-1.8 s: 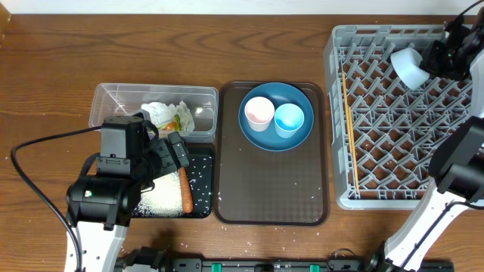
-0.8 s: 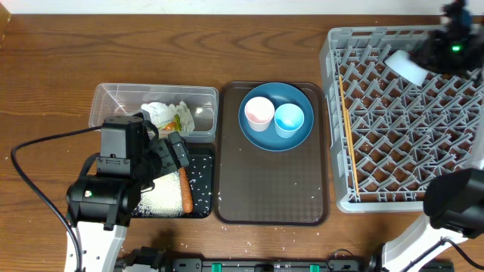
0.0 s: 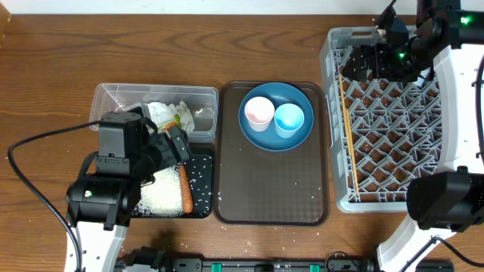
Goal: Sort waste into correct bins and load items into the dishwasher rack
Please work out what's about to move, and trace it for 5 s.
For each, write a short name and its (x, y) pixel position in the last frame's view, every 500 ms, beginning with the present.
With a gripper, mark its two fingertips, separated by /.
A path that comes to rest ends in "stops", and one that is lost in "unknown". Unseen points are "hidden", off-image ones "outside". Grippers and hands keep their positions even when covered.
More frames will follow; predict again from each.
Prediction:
pink cup: (259, 113) (259, 113) (259, 113) (259, 113) (260, 113) (261, 111) (249, 79) (253, 83) (259, 90) (262, 91) (260, 93)
robot's left gripper: (151, 147)/(185, 132) (197, 149)/(222, 139) (230, 124)/(254, 118) (241, 114)/(258, 110) (246, 114)/(251, 113) (246, 112)/(247, 112) (233, 79)/(234, 79) (233, 86)/(234, 85) (242, 92)/(242, 92) stops
robot's right gripper: (343, 73)/(377, 75) (343, 73)/(378, 75) (344, 74)/(378, 75) (344, 73)/(378, 75) (344, 73)/(378, 75) (344, 74)/(378, 75) (344, 74)/(378, 75) (342, 76)/(376, 79) (317, 87)/(327, 79) (274, 112)/(276, 94) (268, 115)/(268, 100)

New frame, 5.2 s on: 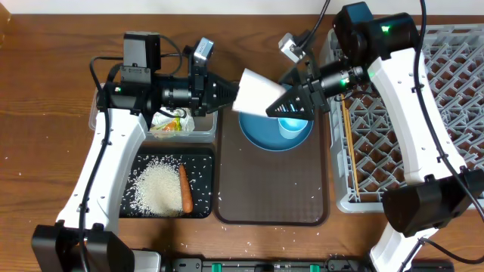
pink cup: (259, 94) (262, 89) (262, 85) (262, 83) (305, 78) (349, 73) (368, 74) (371, 80) (374, 86) (369, 89) (363, 92)
robot's left gripper: (244, 95)/(245, 93) (244, 94)/(244, 93) (247, 96)/(248, 95) (249, 100)/(255, 93) (222, 89)/(237, 78) stops
robot's right gripper: (267, 113)/(267, 98) (269, 105)/(269, 92) (271, 98)/(270, 84) (271, 94)/(271, 80) (292, 82)/(298, 72) (348, 74)/(369, 73) (375, 77)/(399, 78) (375, 86)/(399, 88) (367, 89)/(391, 91) (361, 83)/(383, 84) (356, 93)/(376, 94)

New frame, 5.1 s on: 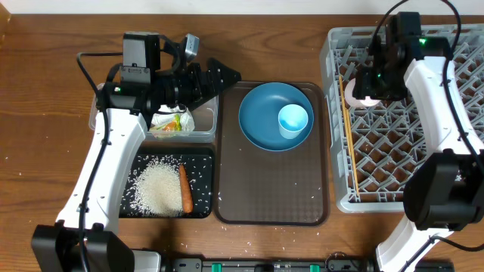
pink cup: (361, 93) (355, 103) stops
light blue cup: (293, 121) (293, 121) (293, 121) (293, 121) (293, 121) (293, 121) (293, 121) (293, 121) (281, 101) (266, 77) (261, 80)
robot's left gripper: (219, 91)/(239, 76) (219, 91)/(239, 76) (219, 91)/(239, 76) (219, 91)/(239, 76) (237, 101)/(253, 92) (272, 122)/(289, 120) (277, 118)/(287, 116) (276, 123)/(285, 122) (278, 120)/(279, 119) (249, 81)/(250, 80) (245, 83)/(245, 83)
robot's right gripper: (355, 95)/(375, 96) (350, 97)/(379, 97) (352, 88)/(387, 88) (350, 88)/(388, 88) (349, 88)/(388, 89) (349, 88)/(388, 89) (349, 88)/(388, 89) (349, 88)/(388, 89) (349, 88)/(388, 89) (349, 88)/(388, 89) (344, 88)/(382, 92)

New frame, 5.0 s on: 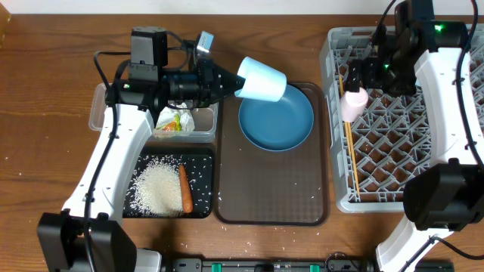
light blue cup: (261, 80) (262, 82) (265, 84) (267, 86) (268, 86) (270, 86) (318, 79) (368, 74) (388, 68) (389, 56) (382, 48)
robot's left gripper: (245, 83)/(245, 83) (246, 84)/(246, 84) (247, 85)/(247, 85) (252, 89)/(252, 88) (250, 98)/(252, 95) (238, 97)/(246, 90) (228, 96)/(241, 85) (225, 98)/(244, 83) stops
robot's right gripper: (344, 88)/(382, 92) (312, 97)/(320, 94) (282, 109)/(282, 91) (271, 109)/(270, 94) (270, 106)/(269, 91) (275, 102)/(276, 88) (315, 83)/(327, 79) (373, 82)/(391, 86) (385, 73)/(406, 78) (381, 63)/(402, 66) (374, 58)/(396, 60)

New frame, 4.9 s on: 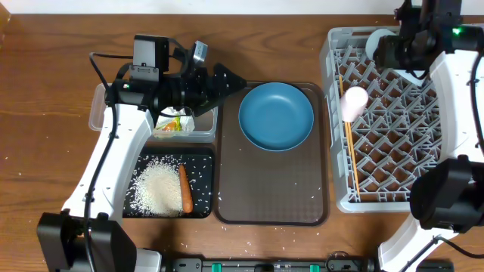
light blue cup: (383, 46) (378, 56) (377, 58) (376, 58) (375, 59) (373, 64) (371, 70) (371, 70) hidden (371, 70) (371, 70)
robot's left gripper: (225, 98)/(245, 83) (225, 98)/(245, 83) (225, 98)/(245, 83) (225, 98)/(245, 83) (225, 98)/(245, 83) (225, 98)/(245, 83) (225, 98)/(245, 83) (225, 90)/(244, 74) (157, 86)/(166, 58) (143, 89)/(150, 60) (143, 90)/(150, 60)
robot's right gripper: (375, 57)/(397, 58) (370, 66)/(391, 67) (368, 67)/(389, 69) (368, 68)/(389, 69) (368, 69)/(389, 70) (366, 68)/(393, 70) (367, 59)/(393, 61) (307, 79)/(337, 73) (265, 113)/(283, 105) (247, 143)/(261, 132) (253, 147)/(258, 143)

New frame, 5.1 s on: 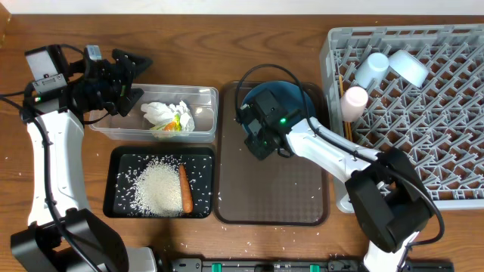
dark blue plate: (278, 113) (282, 113) (283, 91) (351, 88) (376, 93) (401, 97) (411, 112) (421, 128) (427, 137) (425, 139) (423, 141)
robot's right gripper: (254, 143)/(256, 142) (254, 137)/(254, 137) (263, 110)/(263, 110) (351, 89)/(351, 89) (373, 87)/(373, 87) (407, 87)/(407, 87) (421, 91)/(421, 91) (456, 104)/(455, 106) (478, 142)/(482, 153) (457, 133)/(463, 143) (444, 139)/(450, 145)

